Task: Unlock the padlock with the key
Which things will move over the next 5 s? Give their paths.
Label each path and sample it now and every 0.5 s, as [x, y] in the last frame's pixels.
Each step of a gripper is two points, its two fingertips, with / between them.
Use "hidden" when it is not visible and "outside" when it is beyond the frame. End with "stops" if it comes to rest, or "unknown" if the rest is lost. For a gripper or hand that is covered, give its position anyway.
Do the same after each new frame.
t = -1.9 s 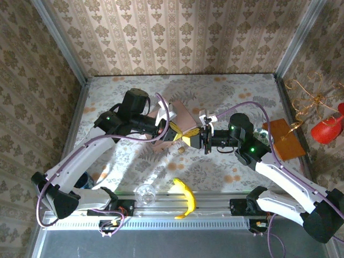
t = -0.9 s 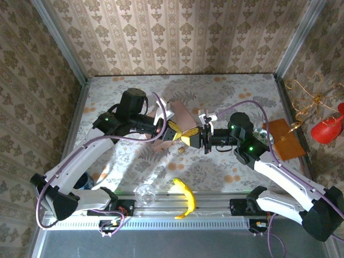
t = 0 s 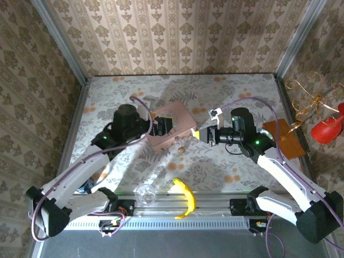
small silver key: [192, 132] [203, 137] [205, 140] [205, 142] [205, 143] [205, 144] [205, 144] [205, 143] [205, 144] [202, 148] [192, 154]
robot's left gripper: [156, 115]/[172, 120] [165, 132]/[180, 133] [173, 141]/[185, 140] [164, 147]/[177, 145] [158, 143]/[175, 141] [168, 142]/[184, 140] [167, 140]/[179, 139] [169, 141]/[177, 141] [171, 142]/[177, 142] [173, 142]/[178, 142] [176, 143]/[180, 142]
robot's right gripper: [196, 133]/[196, 133] [206, 139]/[206, 139] [208, 142]/[208, 142] [209, 144]/[209, 144] [208, 144]/[208, 144] [208, 146]/[208, 146] [207, 144]/[207, 144] [207, 144]/[207, 144] [207, 145]/[207, 145] [205, 152]/[205, 152] [196, 156]/[196, 156]

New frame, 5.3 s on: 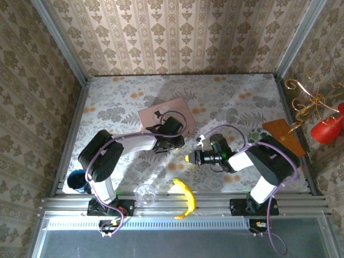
small silver key: [184, 156] [181, 153] [181, 151] [182, 150] [182, 150] [182, 149] [182, 149] [182, 148] [182, 147] stops
robot's right gripper: [186, 158]/[186, 158] [183, 155]/[183, 155] [184, 153]/[184, 153] [184, 152]/[184, 152] [184, 152]/[184, 152] [185, 151]/[185, 151] [184, 151]/[185, 151] [185, 149]/[185, 149] [185, 148]/[185, 148] [184, 146]/[184, 146] [183, 145]/[183, 145]

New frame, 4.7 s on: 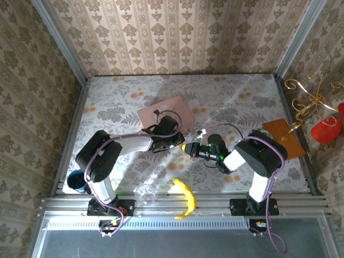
small silver key: [181, 146] [183, 144] [186, 142] [188, 141] hidden hidden hidden hidden hidden [182, 144] [180, 143]
robot's right gripper: [183, 146]/[183, 146] [183, 145]/[183, 145] [184, 142]/[189, 143] [190, 143]/[196, 142] [186, 151]/[193, 147] [181, 152]/[188, 148] [179, 151]/[186, 147] [180, 150]/[186, 145] [190, 146]/[197, 144] [184, 144]/[190, 143] [181, 144]/[186, 144]

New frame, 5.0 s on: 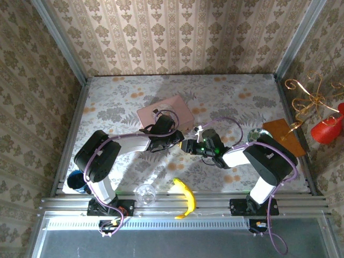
robot's left gripper: [179, 140]/[182, 138] [178, 140]/[182, 138] [178, 139]/[184, 135] [177, 139]/[180, 136] [179, 136]/[182, 133] [179, 134]/[181, 132] [179, 133]/[180, 133] [178, 135]/[178, 134] stops
robot's right gripper: [181, 144]/[186, 144] [180, 143]/[182, 143] [180, 141]/[181, 141] [179, 140]/[180, 140] [181, 138]/[181, 138] [180, 136]/[182, 138] [182, 134]/[186, 137] [182, 141]/[187, 140] [180, 145]/[185, 142] [177, 145]/[181, 142] [179, 144]/[180, 143]

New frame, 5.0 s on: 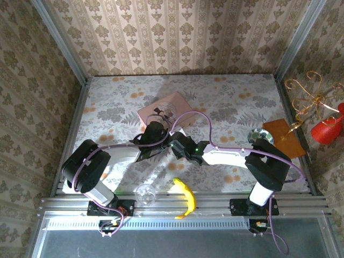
robot's right gripper: [179, 144]/[180, 143] [178, 143]/[179, 143] [177, 142]/[177, 142] [176, 142]/[176, 142] [177, 142]/[177, 142] [184, 136]/[184, 136] [183, 138]/[184, 138] [179, 148]/[184, 147] [174, 147]/[179, 144] [173, 147]/[179, 144] [176, 145]/[179, 143]

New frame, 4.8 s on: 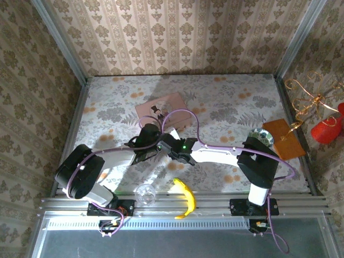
robot's left gripper: [172, 138]/[172, 138] [172, 137]/[172, 137] [172, 136]/[172, 136] [172, 136]/[172, 136] [172, 136]/[172, 136] [170, 138]/[170, 138] [169, 143]/[174, 138] [161, 135]/[174, 127] [144, 121]/[161, 116] [134, 122]/[152, 117] [136, 122]/[153, 117]
robot's right gripper: [175, 146]/[179, 144] [175, 144]/[179, 143] [175, 142]/[176, 142] [176, 142]/[177, 142] [176, 142]/[176, 142] [176, 142]/[176, 142] [184, 136]/[184, 136] [182, 135]/[185, 138] [181, 134]/[187, 135] [182, 133]/[188, 132] [178, 134]/[184, 133]

